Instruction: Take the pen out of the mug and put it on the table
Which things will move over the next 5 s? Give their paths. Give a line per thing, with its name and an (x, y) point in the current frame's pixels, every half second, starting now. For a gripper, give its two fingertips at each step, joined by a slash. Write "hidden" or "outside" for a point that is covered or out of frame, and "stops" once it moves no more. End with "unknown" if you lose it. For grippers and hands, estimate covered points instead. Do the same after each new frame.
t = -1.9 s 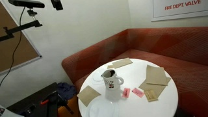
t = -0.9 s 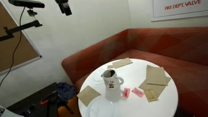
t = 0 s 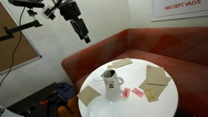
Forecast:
gripper: (89, 42)/(83, 39) (96, 52)/(89, 49) (100, 60)/(93, 57) (99, 68)/(95, 65) (101, 73)/(97, 70) (104, 75)/(101, 72) (108, 74)/(105, 72) (110, 73)/(107, 72) (112, 74)/(108, 73) (112, 75)/(109, 73) (112, 75)/(111, 74)

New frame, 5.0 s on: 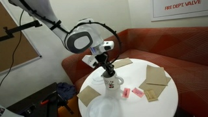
black and white marker pen: (112, 78) (112, 77) (112, 72) (112, 68) (112, 63) (109, 68) (109, 83) (112, 94) (118, 100) (122, 100) (127, 98)
gripper: (112, 75)/(111, 74) (113, 74)/(112, 73) (113, 67)/(112, 67) (112, 57)/(111, 57) (114, 54)/(113, 53) (111, 64)/(111, 63) (110, 80)/(110, 79) (114, 93)/(115, 91) (121, 101)/(121, 99) (124, 102)/(124, 100) (131, 99)/(132, 97)

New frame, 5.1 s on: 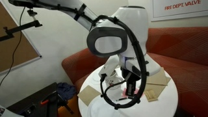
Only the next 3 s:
black and white marker pen: (127, 98) (131, 100) (133, 102) (133, 104) (133, 105) stops
gripper: (132, 99)/(132, 97) (134, 101)/(135, 99) (138, 104)/(138, 96) (141, 96)/(140, 82) (138, 80)/(139, 68) (127, 68)/(129, 57) (127, 70)/(129, 58)

